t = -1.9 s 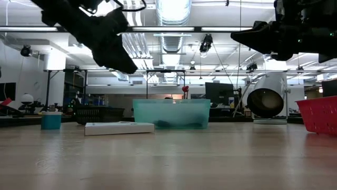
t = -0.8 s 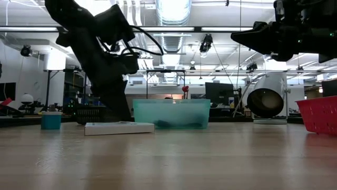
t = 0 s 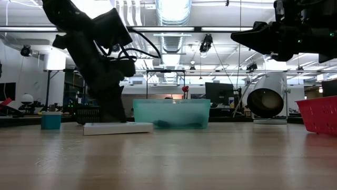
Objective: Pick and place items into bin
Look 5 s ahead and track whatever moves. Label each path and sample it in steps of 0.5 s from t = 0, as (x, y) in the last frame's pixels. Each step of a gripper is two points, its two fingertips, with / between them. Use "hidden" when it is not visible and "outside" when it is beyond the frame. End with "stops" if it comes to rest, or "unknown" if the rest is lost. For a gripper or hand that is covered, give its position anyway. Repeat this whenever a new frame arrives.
flat white box: (118, 128) (117, 128) (118, 129) (113, 130) (94, 126) (103, 102) (118, 77) (109, 83) (104, 96) hidden hidden
robot's left gripper: (121, 116)/(124, 116) (125, 114)/(128, 114) (122, 118)/(125, 119) (123, 128)/(124, 127) (113, 126)/(113, 126) (114, 92)/(114, 92) (118, 62)/(118, 62) (103, 74)/(103, 74) (99, 90)/(99, 90) (98, 97)/(99, 97) (99, 95)/(104, 96)

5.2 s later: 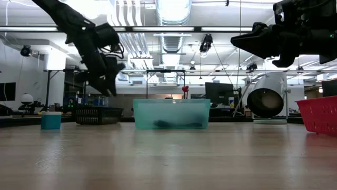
small teal box: (51, 121) (51, 121) (51, 121) (51, 121) (51, 121) (51, 121) (51, 121) (51, 121) (51, 121) (51, 121) (65, 119)
robot's left gripper: (108, 93)/(113, 92) (117, 81)/(122, 76) (62, 91)/(69, 89) (51, 93)/(53, 91) (45, 100)/(52, 99) (42, 111)/(48, 114) (43, 116)/(47, 120) (51, 117)/(55, 121) (49, 118)/(53, 121) (44, 120)/(46, 122) (50, 122)/(50, 123)

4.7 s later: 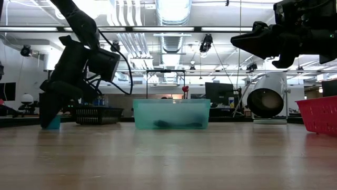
small teal box: (51, 121) (75, 118) (98, 116) (122, 98) (140, 77) (147, 59) (150, 55) (153, 54) (157, 50) (162, 44) (165, 42)
robot's left gripper: (44, 120)/(45, 122) (60, 122)/(60, 122) (96, 119)/(96, 116) (117, 110)/(116, 104) (136, 85)/(134, 78) (150, 62)/(147, 55) (152, 57)/(149, 50) (155, 57)/(152, 51) (162, 51)/(160, 45) (166, 49)/(165, 42) (169, 47)/(167, 39)
robot's right gripper: (230, 43)/(228, 42) (230, 43)/(228, 42) (230, 43)/(228, 42) (230, 42)/(229, 40) (231, 53)/(226, 47) (189, 60)/(188, 52) (171, 62)/(172, 52) (169, 52)/(170, 41) (168, 45)/(170, 33) (169, 48)/(170, 36) (169, 49)/(170, 37)

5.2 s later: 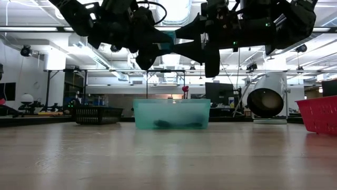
small teal box: (166, 41) (174, 44) (176, 43) (182, 46) (198, 41) (220, 27) (257, 39) (306, 63) (331, 80) hidden hidden
robot's left gripper: (169, 46)/(167, 39) (178, 49)/(176, 42) (178, 49)/(176, 42) (173, 53)/(169, 43) (152, 42)/(144, 30) (149, 39)/(145, 31) (149, 40)/(145, 33) stops
robot's right gripper: (169, 49)/(170, 37) (169, 49)/(170, 37) (169, 48)/(170, 39) (171, 48)/(172, 41) (196, 56)/(199, 49) (210, 29)/(212, 26) (250, 39)/(248, 46) (302, 61)/(298, 69) (336, 84)/(331, 88) (319, 80)/(313, 86) (266, 56)/(261, 60)

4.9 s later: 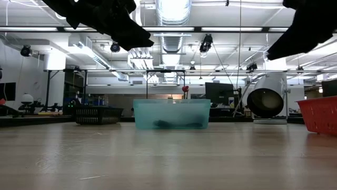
robot's left gripper: (149, 41)/(146, 35) (149, 42)/(146, 35) (117, 75)/(120, 62) (88, 83)/(96, 70) (83, 94)/(83, 88) (78, 99)/(68, 100) (49, 90)/(33, 88) (30, 92)/outside (15, 104)/outside (14, 112)/outside (12, 115)/outside
robot's right gripper: (269, 55)/(268, 59) (240, 65)/(232, 69) (204, 83)/(201, 76) (196, 78)/(197, 72) (192, 74)/(194, 70) (194, 78)/(196, 74) stops

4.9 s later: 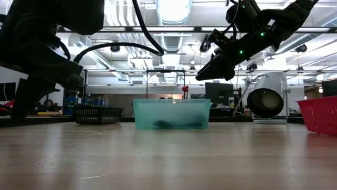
flat white and green box: hidden hidden hidden hidden (4, 137) (20, 134) (69, 105) (101, 84) (104, 86) (101, 98) (101, 106)
robot's left gripper: (12, 115)/outside (13, 118)/outside (7, 129)/outside (6, 131)/outside outside (3, 134)/(2, 134) (74, 98)/(74, 98) (97, 75)/(97, 75) (96, 80)/(96, 80) (93, 92)/(93, 92) (94, 103)/(94, 103)

